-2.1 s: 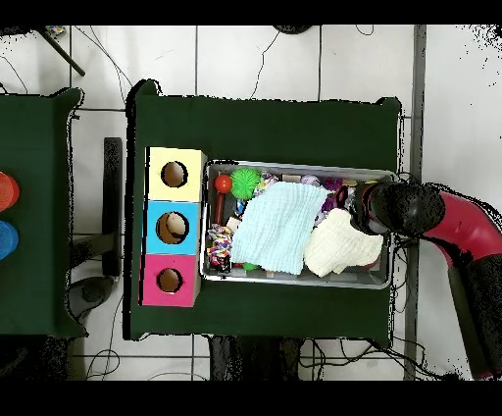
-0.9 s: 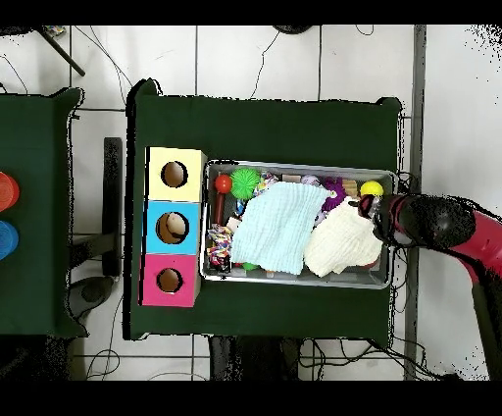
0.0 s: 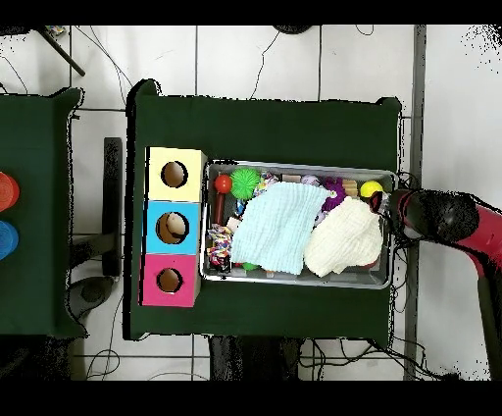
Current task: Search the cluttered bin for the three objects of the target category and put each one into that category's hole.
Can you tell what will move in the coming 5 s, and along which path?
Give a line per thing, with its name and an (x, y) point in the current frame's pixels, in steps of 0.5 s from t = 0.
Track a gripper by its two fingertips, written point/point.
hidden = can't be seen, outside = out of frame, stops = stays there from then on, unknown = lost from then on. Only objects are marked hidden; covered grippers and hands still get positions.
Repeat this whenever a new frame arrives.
gripper: (369, 199)/(383, 202) (364, 197)/(378, 197) (360, 197)/(373, 195) (360, 197)/(373, 195) (358, 196)/(372, 194) (354, 196)/(367, 195) (349, 204)/(362, 202) (348, 209)/(361, 207) (349, 212)/(361, 211) (351, 212)/(358, 211) (352, 212)/(357, 212)

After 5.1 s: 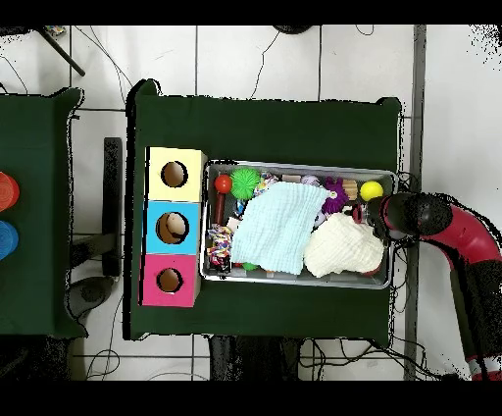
gripper: (352, 212)/(357, 212) (351, 212)/(356, 211) (354, 213)/(359, 213) (361, 217)/(366, 215) (364, 219)/(370, 218) (365, 217)/(370, 216) (366, 214)/(372, 213) (368, 209)/(374, 207) (368, 203)/(375, 201) stops

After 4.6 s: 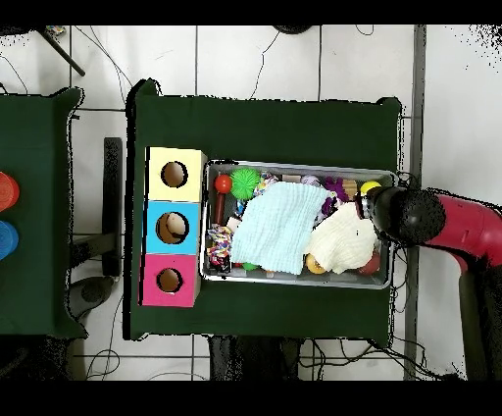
cream cloth: (343, 238) (341, 239) (337, 243) (336, 244) (337, 245) (338, 243) (338, 243) (333, 243) (326, 244) (322, 245) (322, 246)
gripper: (368, 200)/(375, 198) (365, 201)/(371, 200) (350, 210)/(356, 208) (345, 216)/(351, 215) (347, 221)/(354, 220) (352, 217)/(359, 216) (350, 215)/(357, 214) (341, 216)/(348, 216) (326, 221)/(332, 220) stops

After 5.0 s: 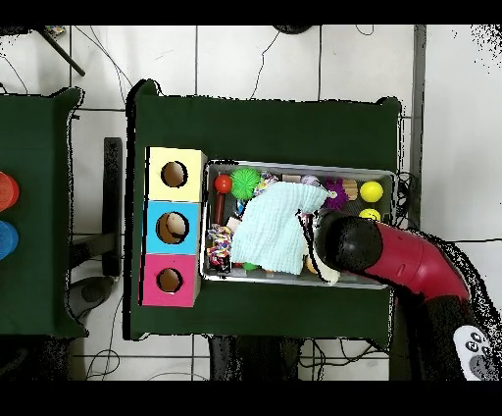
cream cloth: (322, 246) (318, 246) (315, 246) (310, 246) (304, 245) (298, 244) (291, 241) stops
gripper: (324, 219)/(331, 218) (323, 221)/(329, 220) (319, 221)/(325, 220) (313, 220)/(320, 220) (306, 221)/(313, 220) (299, 218)/(306, 218) (294, 209)/(301, 210) (298, 202)/(305, 203) (301, 203)/(308, 204) (305, 205)/(314, 206) (302, 205)/(319, 207)

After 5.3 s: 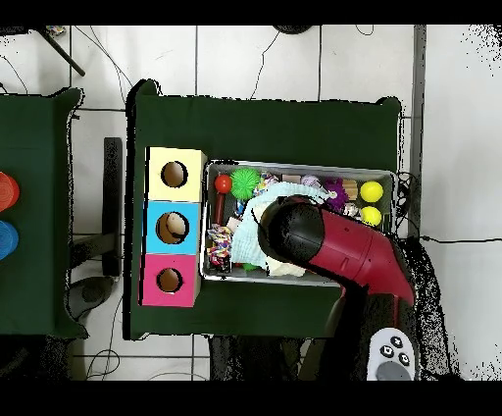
gripper: (301, 205)/(318, 207) (300, 203)/(318, 206) (303, 203)/(321, 206) (312, 205)/(330, 208) (326, 205)/(343, 210) (333, 198)/(349, 204) (323, 188)/(339, 193) (310, 184)/(326, 188) (285, 181)/(303, 184) (278, 182)/(295, 184) (281, 181)/(298, 183)

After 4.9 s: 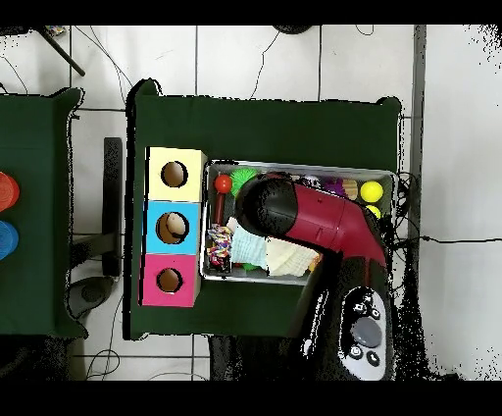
gripper: (281, 182)/(298, 184) (280, 179)/(298, 181) (284, 176)/(301, 179) (276, 168)/(294, 171) (267, 169)/(284, 171) (256, 170)/(273, 172) (252, 169)/(269, 171) (253, 171)/(270, 172) (265, 179)/(282, 180) (277, 188)/(293, 190) (288, 198)/(304, 200)

